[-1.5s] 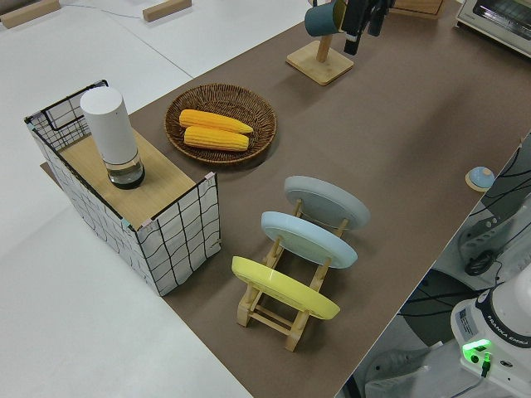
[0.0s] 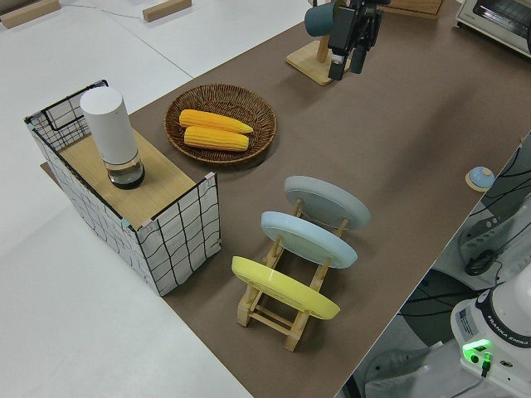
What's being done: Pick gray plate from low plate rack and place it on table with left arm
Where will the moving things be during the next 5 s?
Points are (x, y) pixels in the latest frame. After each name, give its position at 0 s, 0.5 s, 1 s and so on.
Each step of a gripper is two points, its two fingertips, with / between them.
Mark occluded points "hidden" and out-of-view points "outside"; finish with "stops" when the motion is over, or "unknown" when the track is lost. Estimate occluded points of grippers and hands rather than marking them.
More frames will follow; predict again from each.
gray plate: (327, 203) (327, 203) (327, 203) (327, 204) (327, 203) (328, 198) (331, 190) (339, 172) (357, 132) (367, 123) (373, 124)
black robot gripper: (334, 78)/(355, 71) (318, 131)/(338, 119) (302, 184)/(322, 167) (311, 206)/(324, 189) (317, 205)/(324, 194) (321, 197)/(325, 189) (323, 187)/(328, 179) (331, 167)/(335, 160) (349, 130)/(353, 123) (356, 123)/(360, 116) (360, 127)/(363, 120)

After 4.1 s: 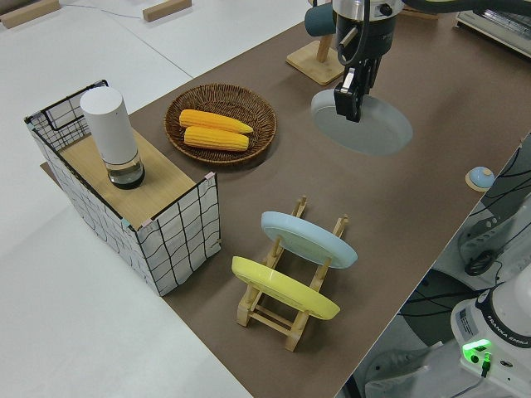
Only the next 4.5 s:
gray plate: (362, 122) (368, 123) (375, 124) (381, 126) (385, 135) (384, 137) (383, 137) stops
black robot gripper: (353, 120)/(358, 114) (357, 124)/(361, 118) (361, 128)/(364, 122) (365, 132)/(368, 126) (369, 140)/(373, 134) (360, 136)/(369, 124) (347, 130)/(364, 111) (336, 122)/(360, 97) (335, 83)/(361, 59) (334, 46)/(361, 24)

